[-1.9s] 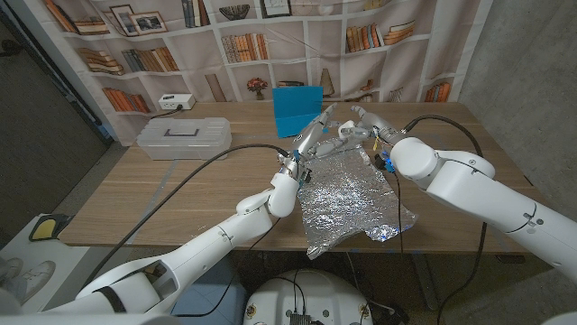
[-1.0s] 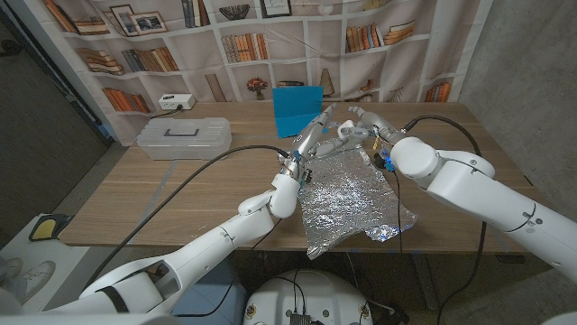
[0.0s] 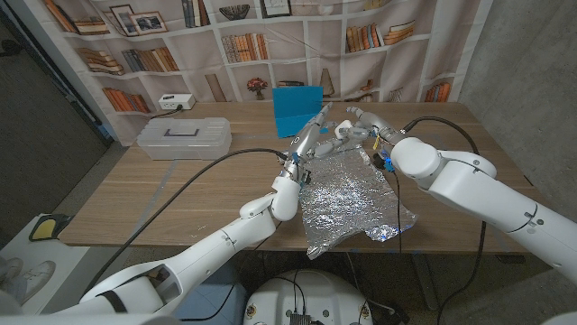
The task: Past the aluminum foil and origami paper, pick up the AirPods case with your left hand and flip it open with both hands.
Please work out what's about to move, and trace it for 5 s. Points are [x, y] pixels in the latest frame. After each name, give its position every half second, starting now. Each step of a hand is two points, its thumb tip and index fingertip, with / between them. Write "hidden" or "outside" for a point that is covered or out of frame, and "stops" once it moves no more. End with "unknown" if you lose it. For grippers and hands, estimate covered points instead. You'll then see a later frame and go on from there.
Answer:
white AirPods case: [343, 129] [347, 128] [351, 126] [355, 122] [359, 116] [360, 112] [361, 111] [360, 110] [358, 111] [356, 112] [353, 112]
left robot hand: [346, 139]/[334, 124] [347, 138]/[333, 122] [348, 137]/[331, 121] [341, 132]/[324, 115] [330, 125]/[314, 105] [325, 113]/[308, 96] [316, 101]/[299, 86] [312, 95]/[292, 80] [313, 95]/[288, 77] [316, 97]/[290, 74] [319, 100]/[292, 73]
right robot hand: [340, 130]/[347, 109] [343, 128]/[352, 108] [347, 126]/[356, 106] [351, 122]/[360, 103] [355, 116]/[364, 98] [356, 111]/[367, 93] [357, 110]/[369, 90] [357, 111]/[368, 88] [353, 113]/[365, 88] [351, 114]/[363, 88] [349, 114]/[360, 87]

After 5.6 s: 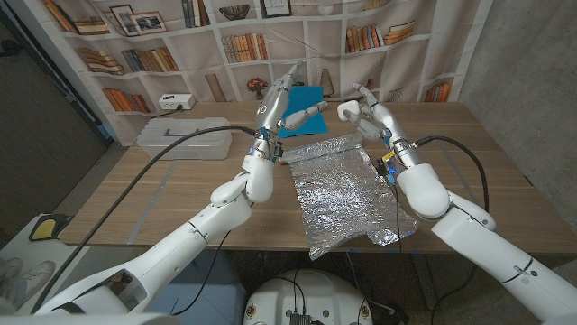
white AirPods case: [349, 110] [348, 110] [346, 110] [345, 109] [345, 109] [345, 108] [341, 109] [337, 110] stops
left robot hand: [325, 105]/[299, 75] [330, 105]/[305, 76] [332, 106]/[308, 77] [334, 107]/[311, 77] [336, 107]/[313, 78] [337, 106]/[314, 77] [334, 103]/[312, 77] [331, 103]/[309, 77] [330, 104]/[308, 78] stops
right robot hand: [345, 112]/[353, 85] [344, 112]/[351, 85] [342, 111]/[349, 85] [341, 112]/[347, 85] [340, 111]/[347, 84] [340, 110]/[346, 84] [336, 110]/[343, 83] [332, 111]/[339, 82] [331, 112]/[337, 82] [330, 113]/[335, 82] [336, 115]/[342, 88]

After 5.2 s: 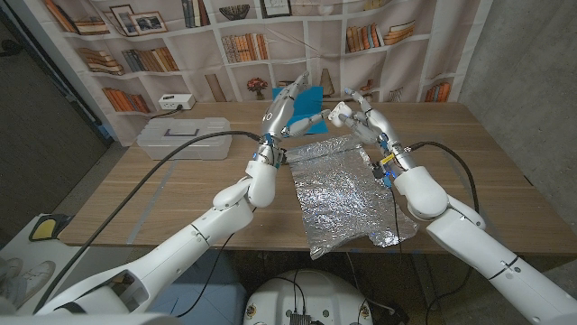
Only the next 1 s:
left robot hand: [328, 112]/[307, 82] [323, 110]/[296, 83] [309, 110]/[280, 85]

